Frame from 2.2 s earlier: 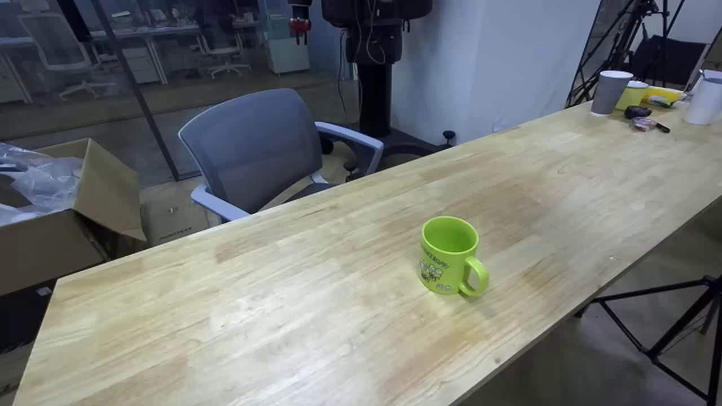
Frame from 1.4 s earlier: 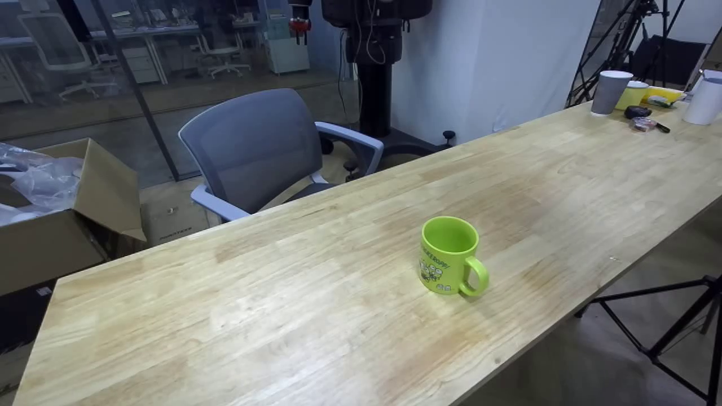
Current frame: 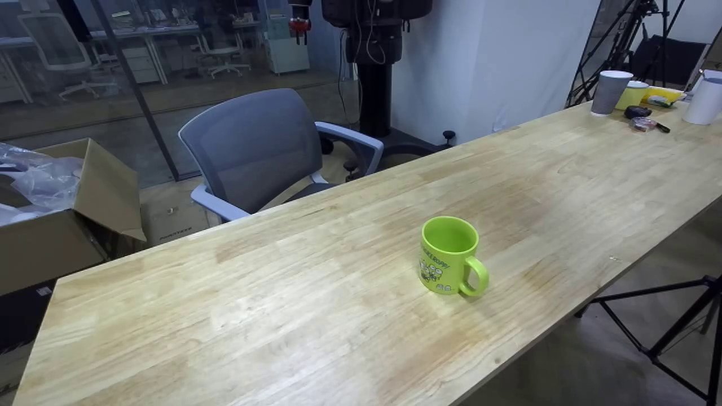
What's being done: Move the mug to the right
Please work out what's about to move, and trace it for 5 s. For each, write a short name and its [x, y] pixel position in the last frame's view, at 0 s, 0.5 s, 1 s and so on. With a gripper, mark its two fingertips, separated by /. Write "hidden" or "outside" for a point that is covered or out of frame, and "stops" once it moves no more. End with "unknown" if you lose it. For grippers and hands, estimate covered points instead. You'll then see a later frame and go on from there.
gripper: outside [563, 44]/[511, 47] [518, 88]/[471, 97] [499, 131]/[454, 146] [495, 155]/[451, 171] [494, 154]/[450, 170] [504, 190]/[461, 209] [511, 225]/[470, 245] [494, 230]/[455, 250] [484, 251]/[462, 264] [470, 258]/[467, 261]

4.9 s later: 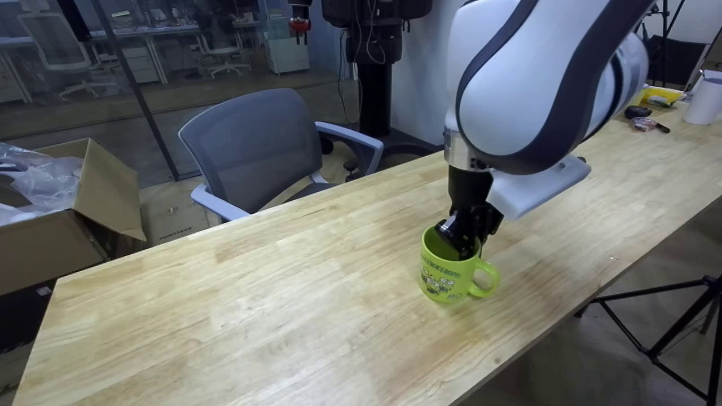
green mug with cartoon print: [456, 264] [450, 262] [458, 246] [466, 229] [493, 212] [532, 197] [555, 195] [575, 196] [583, 203] [583, 207] [577, 208]
gripper: [474, 258]/[466, 263] [463, 251]/[459, 253] [448, 232]/[444, 234] [462, 223]/[458, 225] [504, 203]/[501, 205] [545, 191]/[541, 192] [571, 187]/[568, 188] [587, 192]/[583, 193] [596, 199]/[593, 200] [596, 203]/[593, 204] [590, 205]/[586, 206]

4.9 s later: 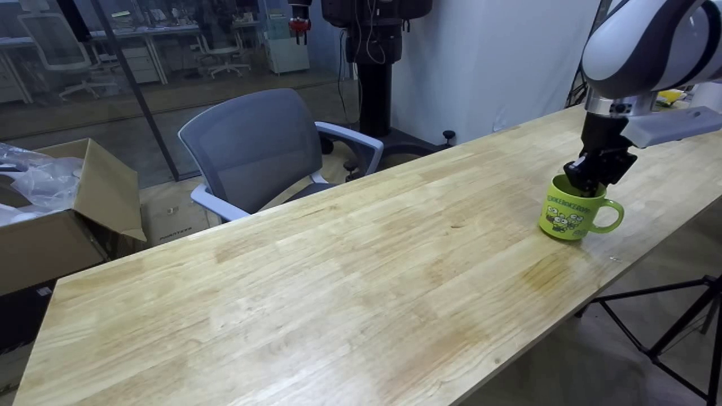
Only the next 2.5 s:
gripper: [591, 204]/[587, 205] [589, 209]/[585, 210] [595, 206]/[578, 210] [588, 181]/[555, 192] [561, 128]/[524, 140] unknown

